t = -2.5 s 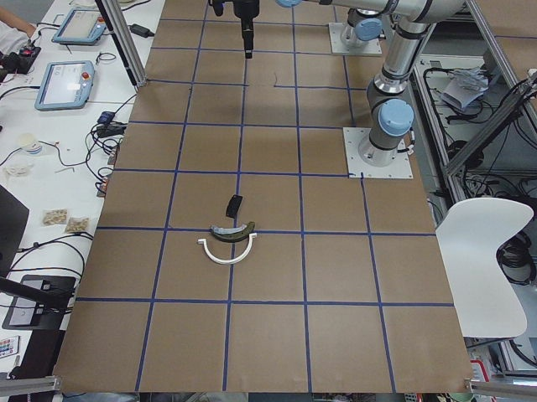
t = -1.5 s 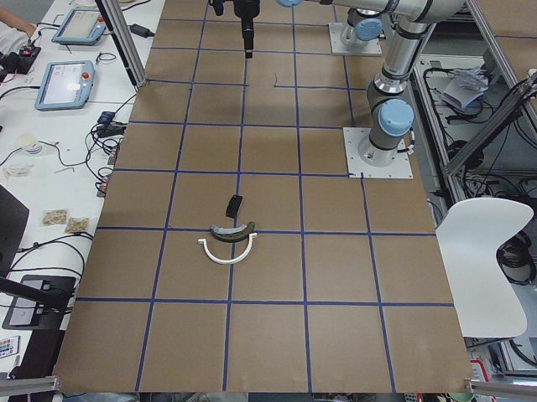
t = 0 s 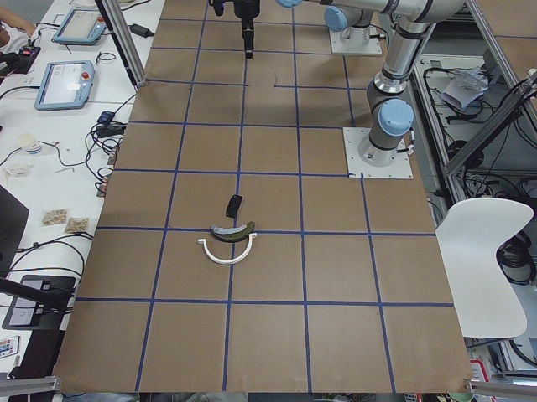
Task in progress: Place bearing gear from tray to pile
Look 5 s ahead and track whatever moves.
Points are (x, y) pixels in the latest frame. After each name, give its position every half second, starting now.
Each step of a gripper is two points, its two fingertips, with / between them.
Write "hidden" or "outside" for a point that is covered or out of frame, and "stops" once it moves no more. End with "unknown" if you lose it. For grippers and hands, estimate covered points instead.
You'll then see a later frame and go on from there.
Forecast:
robot's right gripper: outside outside outside outside outside outside outside outside outside outside (244, 42)/(244, 38)

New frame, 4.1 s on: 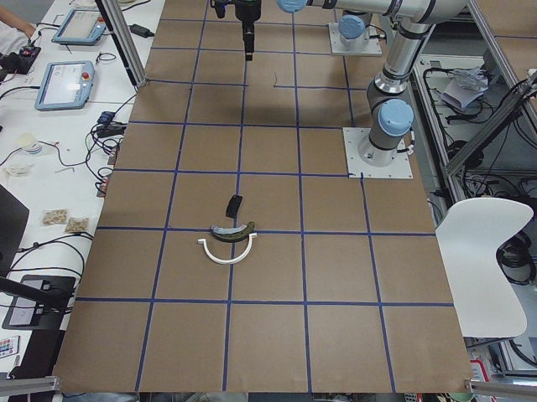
robot's left gripper: (249, 61)/(248, 45) (249, 61)/(248, 44) (249, 58)/(248, 41) (248, 64)/(249, 47) (243, 65)/(244, 47) (244, 70)/(244, 52) (254, 82)/(253, 66) (260, 92)/(260, 78) (262, 99)/(262, 85) (262, 102)/(262, 90) (261, 100)/(261, 95)
robot's right gripper: outside (242, 7)/(242, 4) (245, 46)/(245, 43) (245, 66)/(244, 63) (242, 32)/(241, 22) outside outside outside outside outside outside

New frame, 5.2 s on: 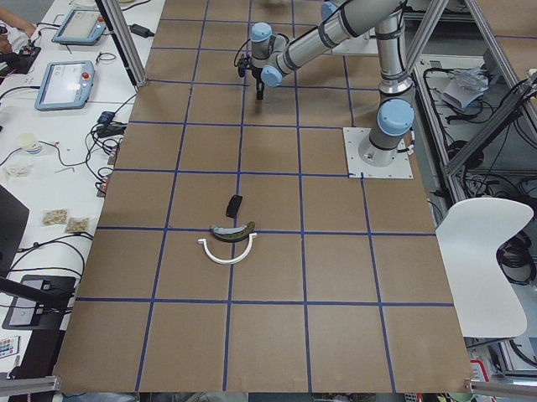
small black bearing gear: (260, 97) (250, 106) (254, 141) (259, 179) (262, 209) (258, 209) (258, 202) stops
robot's left gripper: (260, 100)/(260, 95) (251, 106)/(251, 101) (246, 146)/(247, 140) (265, 195)/(266, 188) (264, 206)/(264, 199) (259, 205)/(260, 198) (253, 204)/(255, 189) (247, 185)/(248, 170) (244, 162)/(244, 147) (244, 150)/(244, 135) (243, 142)/(243, 127)
robot's right gripper: outside outside outside outside outside outside outside outside (245, 15)/(241, 13) (235, 54)/(234, 51) (232, 55)/(232, 49)

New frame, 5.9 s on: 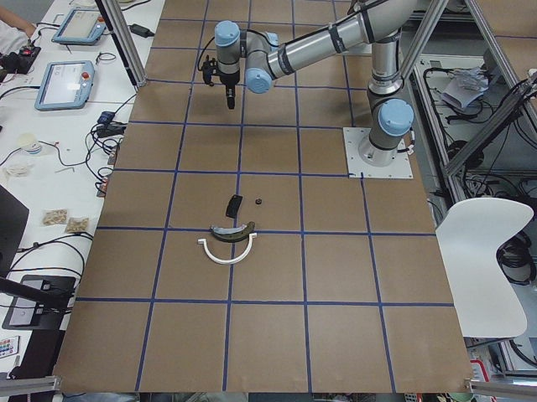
small black bearing gear: hidden (211, 85) (212, 85) (212, 86) (212, 86) (211, 88) (209, 90) (226, 129) (244, 167) (255, 187) (259, 192)
robot's left gripper: (232, 108)/(231, 94) (219, 89)/(218, 76) (218, 85)/(216, 72) (216, 88)/(215, 77) (214, 89)/(213, 80) (214, 88)/(213, 84) (211, 93)/(211, 90) (211, 118)/(212, 114) (247, 166)/(247, 160) (263, 190)/(264, 185) (263, 193)/(264, 188)

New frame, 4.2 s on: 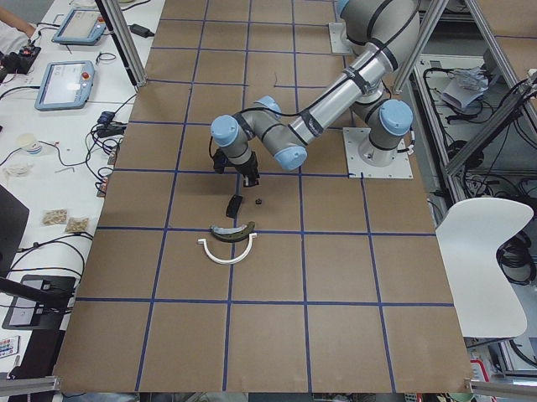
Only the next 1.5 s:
small black bearing gear: (252, 184) (257, 190) (259, 193) (259, 194)
robot's left gripper: (257, 183)/(257, 177) (264, 192)/(265, 187) (261, 195)/(261, 189) (252, 185)/(254, 174)

